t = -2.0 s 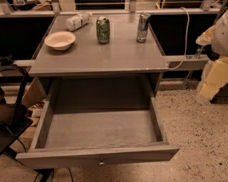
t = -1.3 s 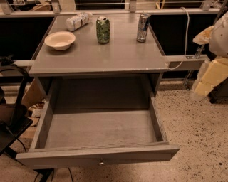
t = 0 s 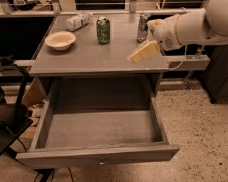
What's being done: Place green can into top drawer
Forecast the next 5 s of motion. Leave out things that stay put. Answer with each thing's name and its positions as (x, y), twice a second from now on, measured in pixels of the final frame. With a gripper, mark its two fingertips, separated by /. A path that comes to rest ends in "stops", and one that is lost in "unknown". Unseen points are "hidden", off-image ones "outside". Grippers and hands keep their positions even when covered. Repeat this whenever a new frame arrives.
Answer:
robot gripper with yellow fingers: (129, 60)/(148, 23) (127, 55)/(148, 19) (119, 49)/(141, 17) (108, 43)/(130, 16) (98, 38)/(121, 14) (94, 36)/(118, 16) (89, 33)/(114, 19) (89, 32)/(113, 20) (91, 29)/(106, 22) (94, 28)/(100, 23) (94, 27)/(100, 23)

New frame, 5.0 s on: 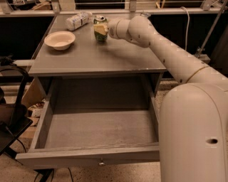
green can: (101, 28) (103, 23) (111, 20) (129, 31) (149, 52) (143, 68) (135, 74) (119, 92) (106, 104) (103, 107) (101, 108)
robot gripper with yellow fingers: (94, 27)/(100, 23) (97, 23)/(102, 17) (104, 21)/(108, 15) (122, 32)/(127, 25) (141, 53)/(146, 44) (137, 70)/(141, 61) (130, 75)/(134, 66) (113, 95)/(116, 86) (102, 108)/(103, 98) (99, 111)/(101, 101) (98, 112)/(99, 103)

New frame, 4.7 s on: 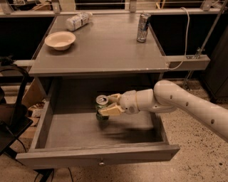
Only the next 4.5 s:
green can: (102, 108) (101, 109) (100, 109) (100, 109) (100, 110) (100, 111) (101, 113) (102, 116) stops
robot gripper with yellow fingers: (99, 112)/(100, 102) (97, 112)/(99, 103) (96, 113)/(97, 103) (96, 113)/(97, 104) (96, 113)/(97, 104) (96, 114)/(97, 104) (97, 120)/(102, 99) (99, 125)/(106, 93) (100, 124)/(105, 89) (102, 123)/(103, 84)

